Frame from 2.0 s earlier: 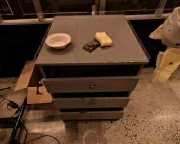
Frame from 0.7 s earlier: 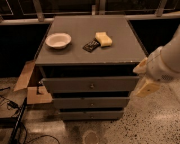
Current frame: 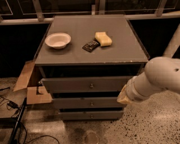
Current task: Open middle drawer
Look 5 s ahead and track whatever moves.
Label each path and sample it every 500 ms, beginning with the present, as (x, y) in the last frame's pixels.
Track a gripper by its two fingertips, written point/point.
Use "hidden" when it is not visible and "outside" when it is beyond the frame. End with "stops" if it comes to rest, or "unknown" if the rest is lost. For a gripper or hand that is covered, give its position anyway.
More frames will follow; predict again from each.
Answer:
robot gripper: (118, 100)/(119, 102) (118, 104)/(119, 105) (118, 112)/(120, 114) (116, 115)/(118, 117) (115, 116)/(116, 118) (114, 116)/(115, 118) (111, 115)/(112, 117) (111, 111)/(112, 119) (114, 100)/(112, 126) (114, 96)/(111, 124) (112, 94)/(110, 121)

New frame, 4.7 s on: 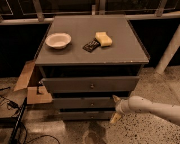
gray drawer with metal knob: (91, 96) (91, 96) (91, 96) (91, 96) (91, 96) (91, 96) (91, 96) (91, 96) (91, 96) (91, 98) (92, 100)
robot gripper: (113, 95)/(111, 123) (111, 94)/(109, 121) (109, 93)/(107, 119) (107, 92)/(106, 117) (107, 92)/(106, 117) (106, 93)/(106, 117) (106, 94)/(107, 118) (107, 95)/(109, 119) (109, 96)/(111, 121) (110, 97)/(113, 122) (112, 99)/(116, 124)

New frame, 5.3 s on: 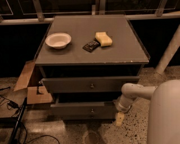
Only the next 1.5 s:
gray drawer with metal knob: (92, 102) (92, 104) (92, 107) (92, 109)
robot gripper: (113, 101)/(118, 126) (114, 104)/(122, 128) (115, 108)/(125, 131) (116, 110)/(127, 132)

